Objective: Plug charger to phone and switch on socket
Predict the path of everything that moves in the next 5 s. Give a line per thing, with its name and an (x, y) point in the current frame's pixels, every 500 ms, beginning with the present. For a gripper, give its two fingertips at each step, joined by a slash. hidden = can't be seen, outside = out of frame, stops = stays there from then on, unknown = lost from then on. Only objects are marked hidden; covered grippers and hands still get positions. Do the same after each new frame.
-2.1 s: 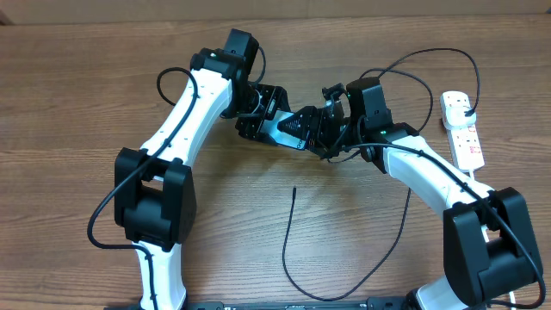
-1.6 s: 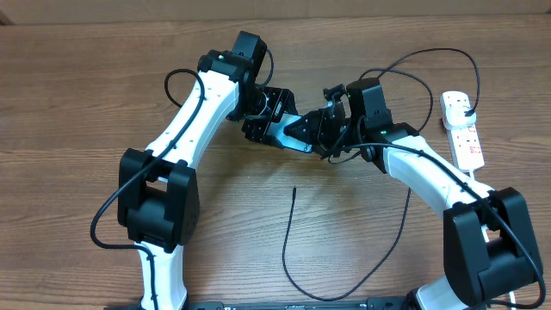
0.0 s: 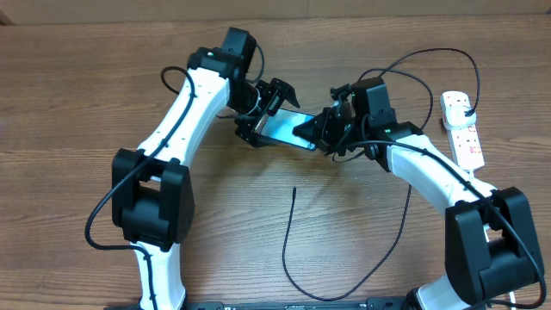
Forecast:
blue-screen smartphone: (290, 129) (305, 113) (295, 65) (289, 68) (283, 71) (283, 71) (284, 70) (286, 68) stops
robot's left gripper: (274, 142)/(296, 106) (265, 116)/(288, 79) (260, 94)/(279, 52) (257, 83)/(273, 39) (258, 76)/(268, 45) (260, 70)/(267, 49) (260, 68)/(267, 49) (266, 68)/(275, 46) (266, 64)/(272, 50) (267, 59)/(270, 52) (268, 56)/(270, 52)
robot's right gripper: (298, 133)/(298, 133) (311, 114)/(311, 114) (301, 71)/(301, 71) (285, 75)/(285, 75) (283, 76)/(283, 76) (283, 75)/(283, 75) (284, 73)/(284, 73) (285, 72)/(285, 72) (288, 69)/(288, 69) stops

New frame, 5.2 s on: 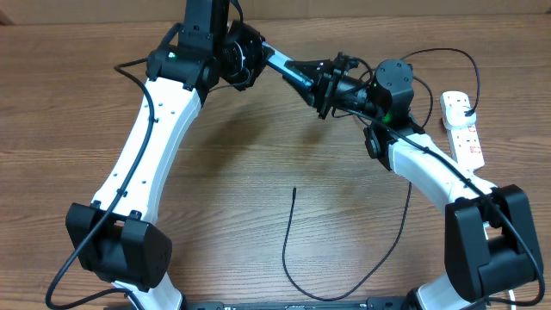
blue-screen smartphone: (287, 65) (289, 72) (263, 65) (240, 60) (224, 58) (211, 56) stops
robot's left gripper: (269, 54)/(269, 52) (268, 56)/(268, 55) (247, 52)/(247, 51) (210, 42)/(210, 42) (209, 39)/(209, 39) (205, 35)/(205, 35) stops
robot's right gripper: (287, 67)/(285, 75) (288, 60)/(283, 82) (296, 46)/(285, 89) (301, 61)/(298, 98) (297, 101)/(306, 135) (294, 142)/(326, 164) (283, 179)/(321, 190) (289, 189)/(319, 196) (287, 196)/(308, 199) (295, 198)/(300, 198) (296, 199)/(296, 199)

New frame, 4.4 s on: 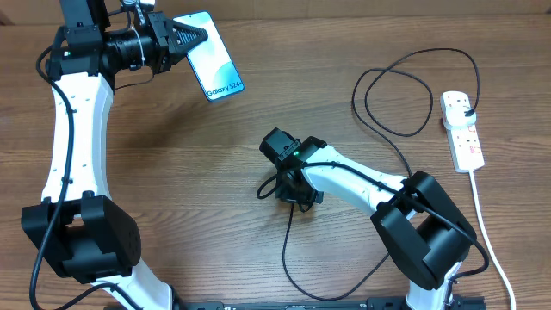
blue-screen smartphone: (209, 56) (209, 56) (209, 55) (208, 49) (208, 42) (209, 39) (213, 38) (218, 39) stops
black charger cable: (383, 167) (381, 165) (377, 160) (369, 147) (363, 140) (361, 136) stops
robot's left gripper: (205, 35)/(205, 35) (205, 35)/(205, 35) (205, 35)/(205, 35) (204, 25)/(205, 24) (204, 18)/(205, 17) (205, 16)/(205, 16) (208, 14)/(208, 13) (215, 15)/(215, 15) stops
robot's right gripper: (294, 197)/(301, 198) (296, 199)/(296, 199) (273, 182)/(273, 182) (248, 142)/(248, 142) (239, 117)/(239, 117) (240, 102)/(240, 102) stops

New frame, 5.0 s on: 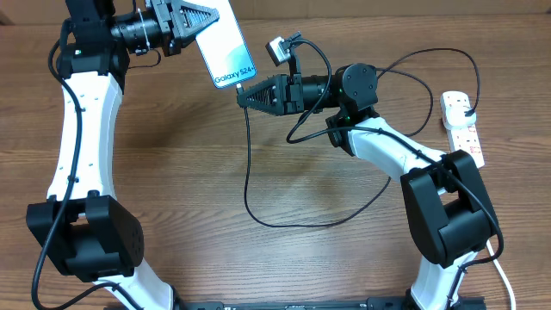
blue-screen smartphone: (220, 40) (221, 39) (222, 38) (224, 38) (225, 42) (226, 44) (223, 48) (203, 45) (201, 45) (226, 65) (257, 91)
black charger cable: (361, 134) (360, 134) (359, 133) (359, 133) (359, 133) (359, 133) (358, 134) (352, 133) (351, 133) (355, 139) (360, 148)
robot's left gripper: (218, 16)/(218, 15) (217, 15)/(218, 15) (220, 15)/(220, 14) (221, 12)/(221, 12) (225, 16)/(225, 16) (226, 17)/(226, 17) (228, 22)/(228, 21) (197, 17)/(197, 16) (197, 16)/(197, 16) (216, 34)/(216, 33) (269, 63)/(269, 62)
robot's right gripper: (240, 98)/(240, 98) (240, 97)/(240, 97) (240, 95)/(240, 95) (240, 94)/(240, 94) (241, 98)/(241, 98) (241, 100)/(241, 100) (248, 90)/(243, 91) (267, 75)/(265, 85) (277, 104)/(289, 129) (320, 120)/(348, 140) (346, 115)/(379, 135)

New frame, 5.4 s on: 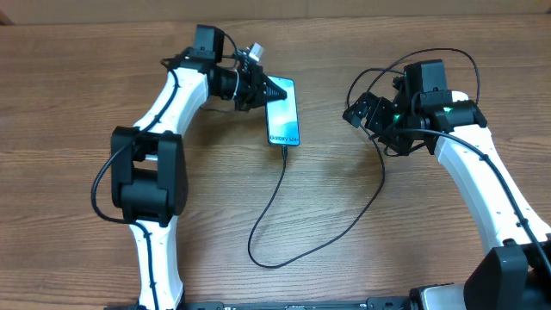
blue-screen smartphone: (282, 111) (282, 120) (283, 128) (283, 133) stops
robot's left gripper: (286, 95)/(286, 95) (290, 110)/(290, 110) (287, 119)/(287, 119) (285, 119)/(286, 119) (283, 119)/(284, 119) (279, 120)/(284, 118) (278, 122)/(284, 119) (274, 124)/(289, 117) (272, 127)/(292, 117) (262, 132)/(293, 118) (232, 135)/(267, 126)

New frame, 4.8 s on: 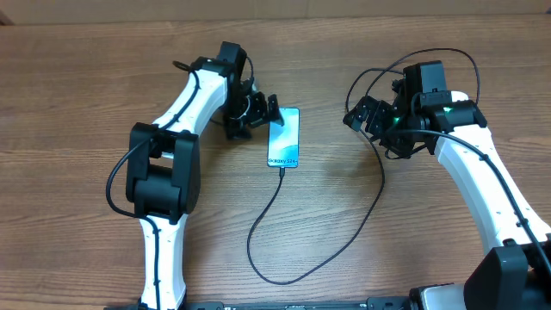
robot's left gripper: (250, 136)/(282, 123) (208, 112)/(251, 109) (197, 103)/(244, 102) stops
robot's right gripper: (347, 122)/(381, 140) (347, 122)/(381, 140) (347, 122)/(381, 141) (381, 109)/(416, 132) (453, 110)/(483, 139) (474, 107)/(504, 134) (471, 101)/(499, 125) (462, 107)/(487, 131) (456, 101)/(482, 122) (447, 104)/(473, 124) (445, 104)/(472, 123)

